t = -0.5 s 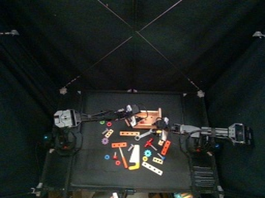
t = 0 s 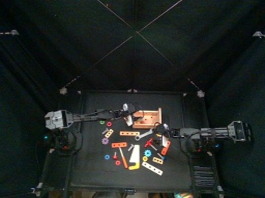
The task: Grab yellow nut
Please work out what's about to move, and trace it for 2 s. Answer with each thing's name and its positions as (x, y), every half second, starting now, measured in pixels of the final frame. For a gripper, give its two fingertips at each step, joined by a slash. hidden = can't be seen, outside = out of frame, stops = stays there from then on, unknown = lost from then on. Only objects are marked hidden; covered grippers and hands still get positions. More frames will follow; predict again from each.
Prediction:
left gripper: (135, 120)/(133, 115) (120, 138)/(120, 130) (113, 144)/(113, 136) (111, 144)/(113, 137) (110, 145)/(112, 138)
right gripper: (159, 142)/(159, 135) (154, 153)/(152, 146) (149, 160)/(147, 152) (148, 160)/(146, 154) (146, 161)/(145, 156)

